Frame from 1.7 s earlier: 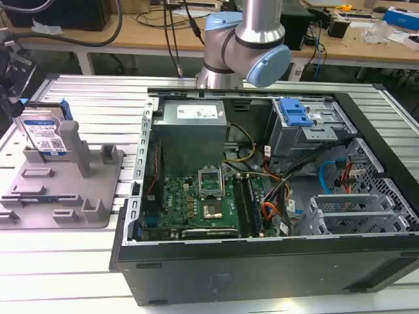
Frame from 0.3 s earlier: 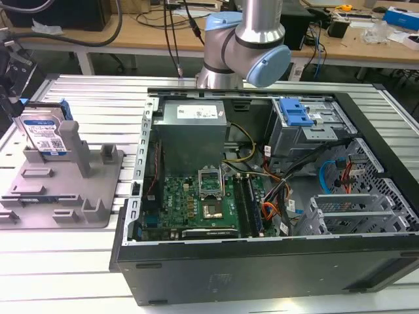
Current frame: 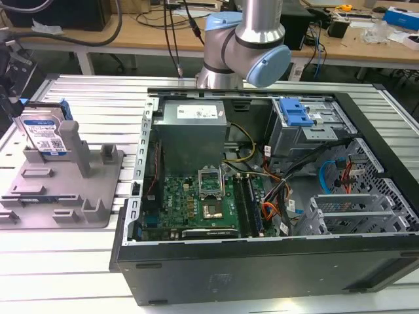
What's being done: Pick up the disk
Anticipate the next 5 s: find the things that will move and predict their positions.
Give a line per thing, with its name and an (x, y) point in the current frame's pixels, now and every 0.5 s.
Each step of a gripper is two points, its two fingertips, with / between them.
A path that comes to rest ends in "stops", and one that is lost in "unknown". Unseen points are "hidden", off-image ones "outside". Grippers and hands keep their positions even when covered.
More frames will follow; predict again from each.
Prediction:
gripper: (14, 118)/(22, 111) (14, 118)/(21, 112) (15, 118)/(20, 112) (15, 118)/(19, 113) (15, 118)/(18, 114) (16, 118)/(18, 115) (16, 119)/(17, 115) (17, 119)/(16, 116) (17, 119)/(15, 117) stops

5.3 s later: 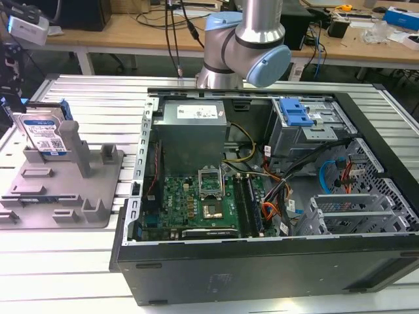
gripper: (21, 113)/(11, 115) (21, 112)/(10, 114) (21, 110)/(11, 113) (17, 111)/(14, 110) (11, 114)/(20, 107) (7, 111)/(18, 105) (3, 108)/(18, 102) (1, 105)/(18, 100) (2, 105)/(19, 100) stops

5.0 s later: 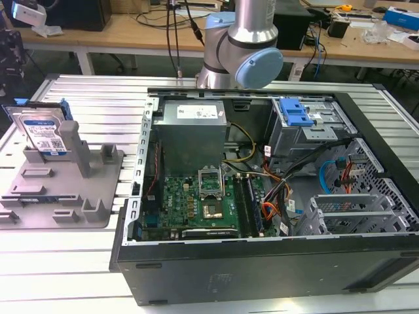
gripper: (5, 105)/(22, 100) (10, 108)/(23, 102) (12, 111)/(24, 103) (14, 113)/(25, 104) (16, 115)/(26, 105) (17, 116)/(27, 106) (18, 118)/(28, 107) (19, 119)/(29, 107) (20, 121)/(30, 108) stops

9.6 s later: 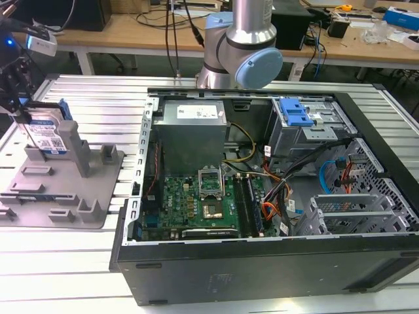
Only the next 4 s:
hard disk in blue caddy: (46, 130) (43, 123) (38, 113) (31, 101) (24, 89) (17, 76) (11, 65) (7, 57) (4, 50)
gripper: (25, 123)/(28, 116) (21, 115)/(24, 108) (16, 105)/(19, 97) (12, 90)/(14, 83) (7, 75)/(9, 68) (3, 60)/(3, 53) (0, 51)/(0, 44) outside outside

